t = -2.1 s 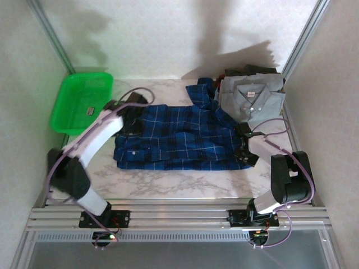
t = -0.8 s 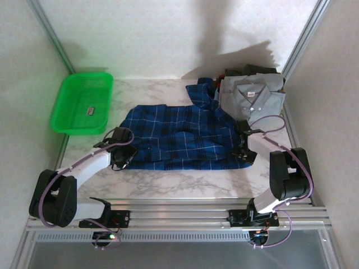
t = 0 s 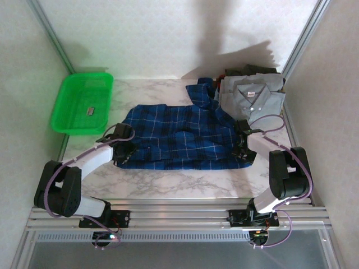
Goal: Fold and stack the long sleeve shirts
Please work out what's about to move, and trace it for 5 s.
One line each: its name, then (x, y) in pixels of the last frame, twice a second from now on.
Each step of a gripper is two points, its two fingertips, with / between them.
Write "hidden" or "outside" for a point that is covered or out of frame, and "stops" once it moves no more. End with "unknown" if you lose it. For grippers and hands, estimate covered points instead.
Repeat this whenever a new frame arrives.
robot's left gripper: (128, 155)/(131, 151) (127, 155)/(131, 149) (127, 161)/(132, 154) (129, 156)/(131, 154) (125, 155)/(127, 153) (125, 158)/(128, 153) (128, 156)/(128, 155) (126, 153)/(126, 153) (122, 158)/(122, 157) (119, 164)/(122, 161) (134, 135)/(143, 127)
robot's right gripper: (238, 155)/(248, 159) (238, 155)/(248, 159) (238, 155)/(248, 159) (238, 155)/(248, 159) (238, 155)/(247, 159) (237, 155)/(247, 159) (237, 155)/(247, 159) (237, 155)/(247, 159) (238, 155)/(247, 159) (238, 155)/(247, 159) (227, 144)/(236, 148)

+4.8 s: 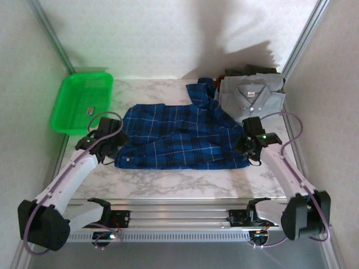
blue plaid long sleeve shirt: (183, 134) (181, 139) (177, 149) (177, 154) (172, 157) (169, 159) (169, 159) (169, 159) (169, 159) (172, 156) (175, 152)
robot's left gripper: (114, 148)/(124, 138) (135, 153)/(144, 145) (117, 169)/(126, 157) (145, 122)/(153, 115) (120, 140)/(129, 132) (125, 122)/(136, 111) (123, 115)/(136, 105) (115, 97)/(131, 86) (111, 96)/(127, 84) (112, 105)/(129, 94) (117, 123)/(134, 118)
robot's right gripper: (239, 148)/(250, 153) (219, 157)/(227, 160) (214, 184)/(223, 186) (217, 140)/(225, 143) (225, 155)/(231, 159) (217, 131)/(228, 135) (203, 118)/(214, 120) (203, 117)/(212, 117) (207, 117)/(209, 117) (212, 106)/(212, 106) (221, 101)/(221, 101)

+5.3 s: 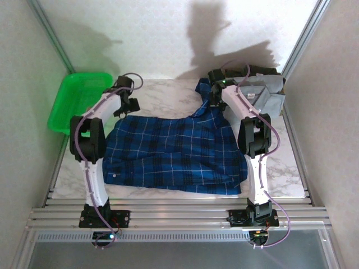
blue plaid long sleeve shirt: (177, 150) (177, 150) (177, 150) (177, 149) (176, 147) (175, 148) (174, 152) (176, 157) (177, 160) stops
robot's left gripper: (121, 112)/(135, 109) (124, 113)/(133, 111) (126, 115)/(132, 114) (128, 113)/(128, 113) (124, 108)/(124, 108) (122, 111)/(122, 110) (118, 118)/(119, 118) (116, 125)/(117, 125) (114, 135)/(115, 135) (118, 126)/(130, 121) (162, 124)/(173, 117)
robot's right gripper: (221, 104)/(221, 104) (221, 104)/(221, 104) (222, 104)/(222, 104) (222, 105)/(222, 105) (224, 104)/(224, 104) (225, 110)/(225, 110) (227, 122)/(227, 122) (231, 138)/(231, 138) (229, 154)/(229, 154) (222, 162)/(238, 166) (211, 110)/(225, 113)

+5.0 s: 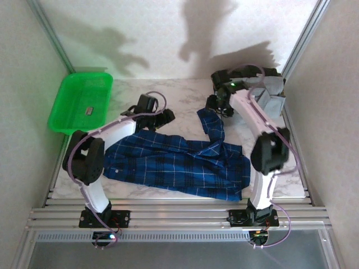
robot's left gripper: (162, 125)/(173, 118) (158, 140)/(168, 133) (158, 140)/(168, 133) (155, 141)/(165, 134) (154, 140)/(164, 133) (155, 140)/(166, 133) (157, 138)/(168, 133) (165, 136)/(176, 132) (161, 129)/(171, 122) (166, 145)/(178, 138) (187, 183)/(200, 176)
robot's right gripper: (210, 110)/(224, 113) (198, 109)/(210, 111) (203, 113)/(208, 115) (201, 96)/(201, 96) (205, 77)/(205, 77) (220, 105)/(220, 105) (240, 116)/(240, 117) (228, 113)/(228, 113) (215, 145)/(215, 145) (212, 167)/(222, 179) (222, 160)/(242, 169)

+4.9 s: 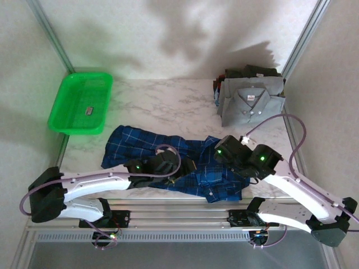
robot's left gripper: (180, 174)/(193, 167) (204, 197)/(215, 190) (203, 202)/(215, 196) (208, 200)/(218, 195) (210, 196)/(210, 196) (167, 164)/(167, 164) (142, 152)/(142, 153) (140, 155)/(140, 155) (138, 160)/(145, 163) (123, 170)/(140, 157) (127, 172)/(141, 159)
robot's right gripper: (221, 155)/(239, 165) (223, 154)/(242, 165) (226, 152)/(244, 164) (225, 151)/(243, 163) (225, 152)/(243, 164) (225, 143)/(242, 155) (222, 143)/(239, 155) (220, 144)/(237, 155) (217, 147)/(232, 155) (226, 162)/(238, 167) (225, 162)/(241, 168)

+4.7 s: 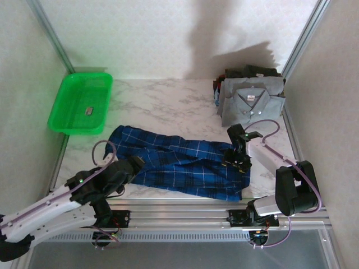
robot's left gripper: (127, 178)/(140, 163) (127, 167)/(141, 158) (128, 161)/(140, 156) (133, 161)/(139, 159) (135, 158)/(136, 158) (126, 153)/(136, 149) (129, 171)/(138, 165) (134, 170)/(139, 167) (136, 169)/(137, 169) (132, 151)/(133, 151) (118, 121)/(118, 121)
robot's right gripper: (227, 165)/(239, 169) (223, 156)/(240, 162) (223, 155)/(240, 162) (222, 154)/(239, 162) (221, 154)/(238, 161) (221, 154)/(238, 161) (220, 154)/(238, 161) (220, 153)/(237, 160) stops

